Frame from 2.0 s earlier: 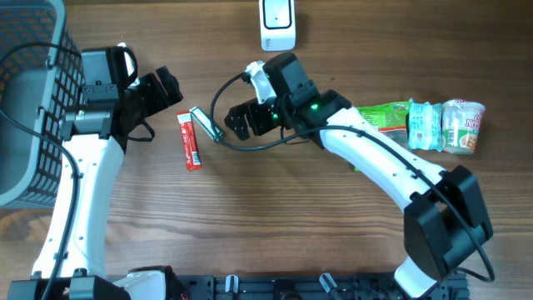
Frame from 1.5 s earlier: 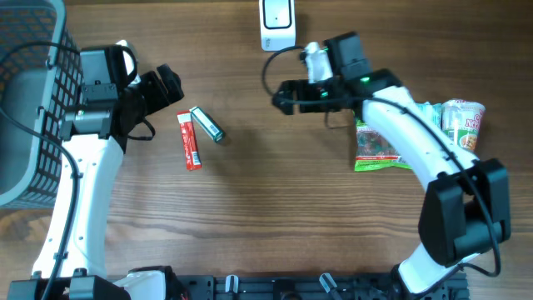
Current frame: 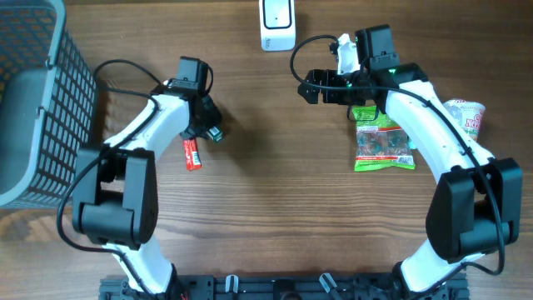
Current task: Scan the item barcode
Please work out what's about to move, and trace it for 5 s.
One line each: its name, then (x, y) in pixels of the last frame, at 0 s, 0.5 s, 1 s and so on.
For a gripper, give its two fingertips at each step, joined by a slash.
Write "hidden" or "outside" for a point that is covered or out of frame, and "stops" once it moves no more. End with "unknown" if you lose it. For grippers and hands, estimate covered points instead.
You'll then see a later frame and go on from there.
small green and white box: (207, 124) (208, 124) (217, 125) (227, 128) (232, 129) stops
robot's left gripper: (200, 128)/(213, 120) (204, 126)/(214, 122) (211, 126)/(221, 124) (228, 129)/(235, 130) (224, 120)/(243, 123) (154, 103)/(190, 83) (117, 116)/(148, 87) stops
robot's right gripper: (300, 90)/(332, 92) (300, 90)/(332, 92) (300, 90)/(333, 92) (300, 90)/(333, 91) (300, 90)/(333, 91) (300, 90)/(333, 91) (290, 84)/(315, 103) (223, 107)/(256, 122) (219, 107)/(248, 120) (220, 118)/(245, 126) (227, 121)/(243, 125)

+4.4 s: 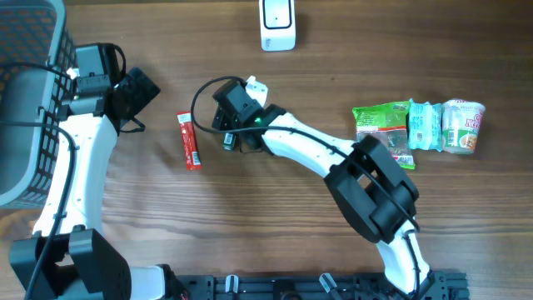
small green and white box: (232, 129) (232, 129) hidden hidden (275, 128) (289, 133) (290, 134) (290, 134) hidden hidden (289, 139)
robot's right gripper: (220, 116)/(246, 124) (227, 122)/(245, 127) (229, 120)/(239, 122) (238, 116)/(247, 116) (278, 115)/(287, 116) (280, 123)/(300, 131) (288, 124)/(288, 124) (290, 147)/(290, 147) (262, 148)/(262, 148) (269, 127)/(292, 118) (296, 141)/(308, 111)

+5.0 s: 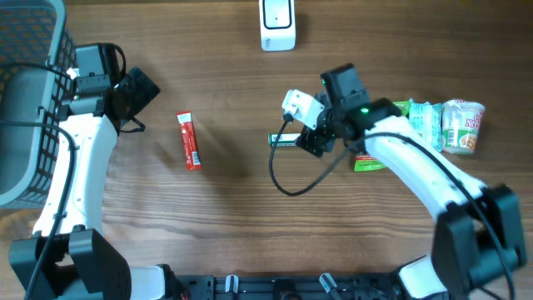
small green and white box: (289, 139) (289, 139) (290, 142) (283, 148) (281, 149) (281, 149) (281, 148) (281, 148) hidden hidden hidden
robot's right gripper: (296, 141)/(308, 111) (294, 150)/(300, 128) (294, 147)/(301, 135) (275, 152)/(287, 146) (269, 133)/(299, 125) (269, 145)/(293, 140) (275, 155)/(287, 152) (278, 148)/(286, 146) (277, 130)/(285, 129) (270, 129)/(295, 123) (281, 127)/(295, 124)

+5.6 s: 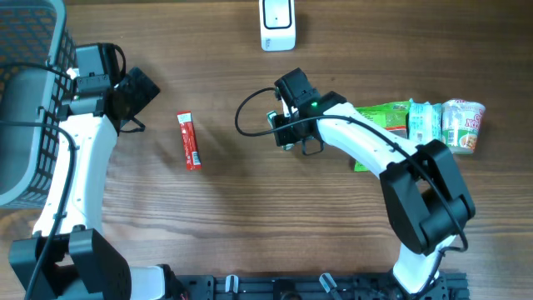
robot's right gripper: (277, 134)/(294, 131) (280, 143)/(296, 139) (283, 141)/(291, 139) (276, 132)/(285, 129) (273, 132)/(281, 129) (274, 133)/(282, 130) (274, 134)/(283, 131) (268, 134)/(287, 128) (265, 122)/(289, 113) (270, 152)/(294, 146) (271, 148)/(290, 145)

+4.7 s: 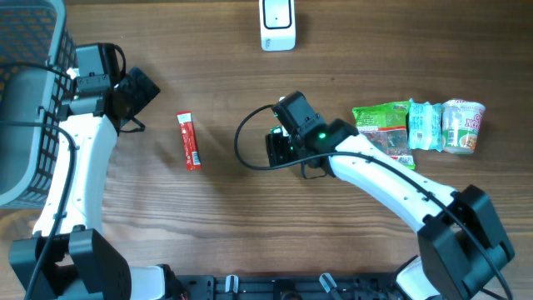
robot's right gripper: (268, 149)/(292, 145) (267, 148)/(286, 144) (270, 144)/(286, 141) (273, 144)/(283, 142) (278, 137)/(288, 135) (284, 151)/(294, 149) (271, 129)/(294, 125) (268, 121)/(293, 130) (265, 132)/(266, 132) (267, 137)/(267, 137) (262, 134)/(262, 134)

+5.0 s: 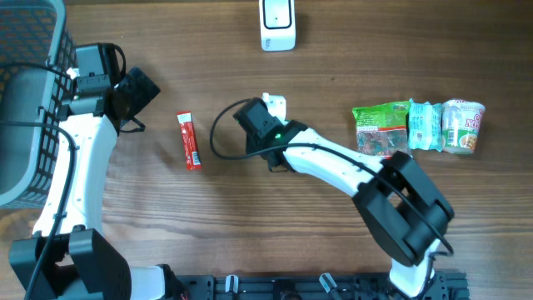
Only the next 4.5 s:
robot's right gripper: (262, 134)/(262, 134) (267, 139)/(268, 139) (275, 139)/(275, 139) (276, 139)/(276, 139) (268, 140)/(268, 140) (267, 123)/(284, 125) (273, 131)/(285, 134) (265, 131)/(284, 135) (272, 137)/(293, 140) (273, 149)/(290, 151)

